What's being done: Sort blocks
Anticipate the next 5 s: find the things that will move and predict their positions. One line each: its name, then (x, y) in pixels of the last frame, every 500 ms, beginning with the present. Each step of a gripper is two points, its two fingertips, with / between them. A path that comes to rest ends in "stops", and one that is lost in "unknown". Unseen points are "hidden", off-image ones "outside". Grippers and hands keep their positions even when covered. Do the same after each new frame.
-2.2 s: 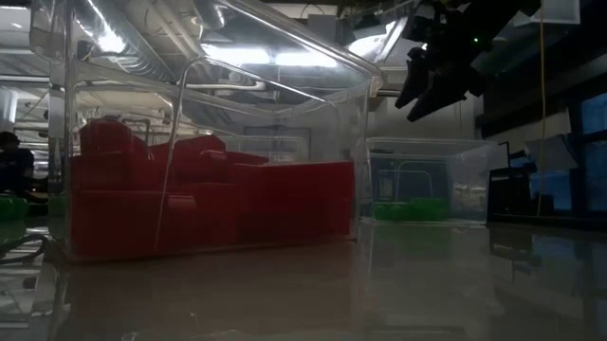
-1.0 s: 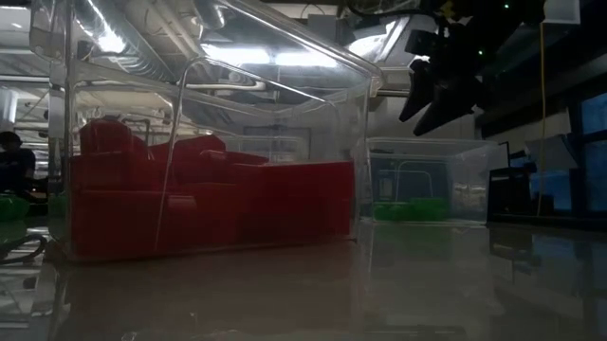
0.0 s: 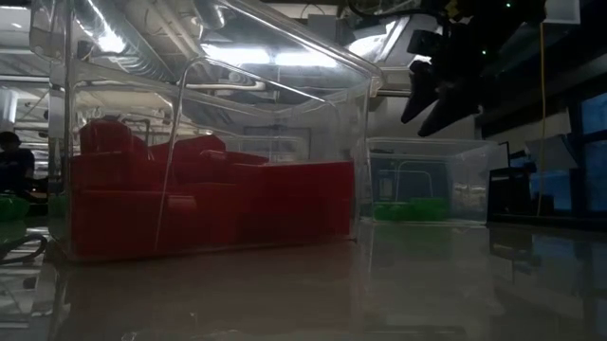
robot's right gripper: (419, 132)/(403, 118) (417, 79)/(398, 76) (382, 0)/(358, 6) outside outside outside outside outside outside outside (390, 44)/(385, 25)

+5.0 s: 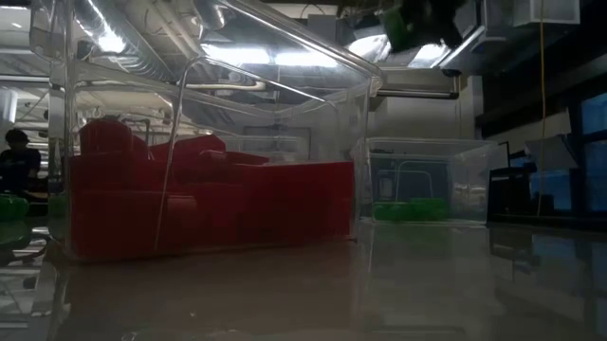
small green block: (396, 28) (407, 106) (409, 151) (423, 211) stops
robot's left gripper: outside outside outside (142, 24)/outside outside outside outside outside outside outside outside
robot's right gripper: (390, 44)/(385, 25) (409, 120)/(408, 109) (409, 138)/(406, 123) (414, 111)/(408, 98) (417, 92)/(401, 80) (422, 101)/(397, 86) (420, 96)/(393, 81) stops

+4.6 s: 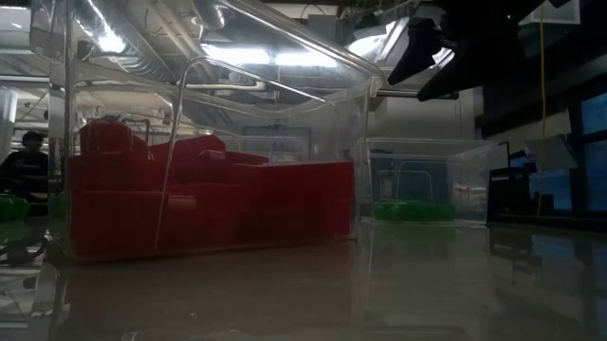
robot's right gripper: (418, 95)/(391, 79) (420, 95)/(391, 79) (420, 94)/(391, 79) (420, 95)/(391, 79) (420, 95)/(391, 79) (420, 95)/(391, 79) (420, 95)/(391, 79) (415, 91)/(388, 75) (392, 33)/(361, 32) outside outside

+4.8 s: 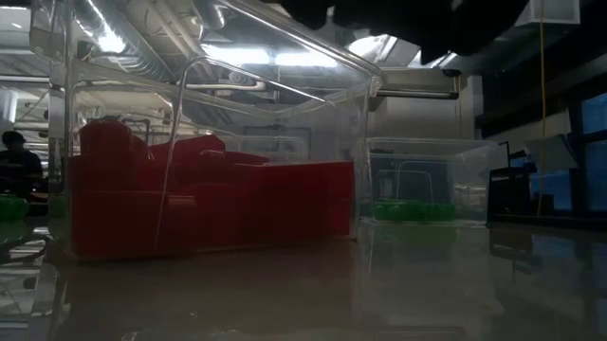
long green block: hidden hidden hidden hidden (358, 24) (388, 74) (405, 144) (400, 192) stops
robot's left gripper: outside outside outside outside outside outside (127, 9)/outside (27, 18)/outside outside outside outside
robot's right gripper: outside outside outside outside outside (397, 96)/(396, 90) (410, 138)/(410, 129) (411, 95)/(406, 84) (415, 51)/(396, 45) (436, 51)/(407, 41) (434, 50)/(407, 39)

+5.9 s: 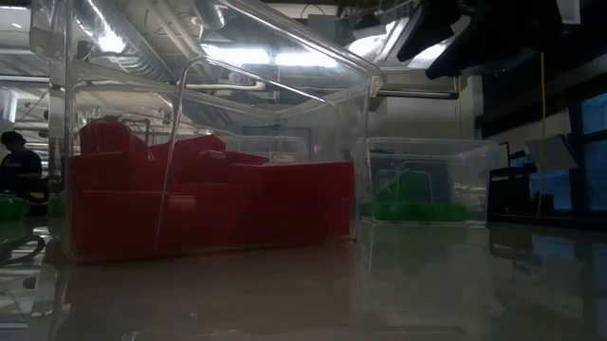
robot's right gripper: (430, 73)/(402, 56) (430, 74)/(401, 55) (430, 75)/(401, 55) (430, 76)/(401, 56) (430, 76)/(400, 56) (429, 75)/(400, 55) (429, 74)/(400, 56) (432, 74)/(401, 56) (411, 28)/(379, 15) outside outside/(308, 0)

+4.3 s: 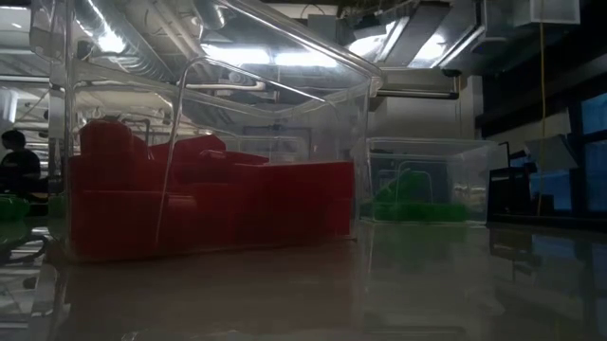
green block: hidden hidden hidden (287, 4) (290, 5) (294, 4) (296, 2) (351, 29) (403, 99) (417, 143) (415, 178)
robot's left gripper: outside outside (265, 2)/outside (292, 12)/(288, 3) (307, 18)/(303, 10) (307, 20)/(299, 13) outside outside (154, 53)/(149, 50) (127, 98)/(142, 101) (109, 104)/(136, 110)
robot's right gripper: outside outside outside/(289, 1) outside outside outside outside (346, 17)/(346, 17) (408, 108)/(408, 108) (409, 148)/(408, 144) (413, 124)/(410, 118)

